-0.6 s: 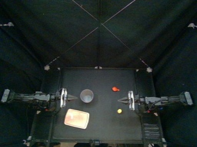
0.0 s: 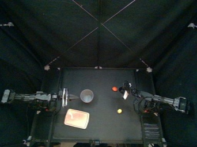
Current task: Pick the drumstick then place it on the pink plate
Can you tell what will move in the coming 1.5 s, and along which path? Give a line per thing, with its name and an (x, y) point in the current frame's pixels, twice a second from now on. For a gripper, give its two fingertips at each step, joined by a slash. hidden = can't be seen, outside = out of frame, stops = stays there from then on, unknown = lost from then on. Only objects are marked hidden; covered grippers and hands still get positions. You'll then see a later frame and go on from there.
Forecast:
right gripper: (118, 90)/(118, 89) (118, 94)/(121, 86) (117, 95)/(120, 85) (115, 94)/(119, 85)

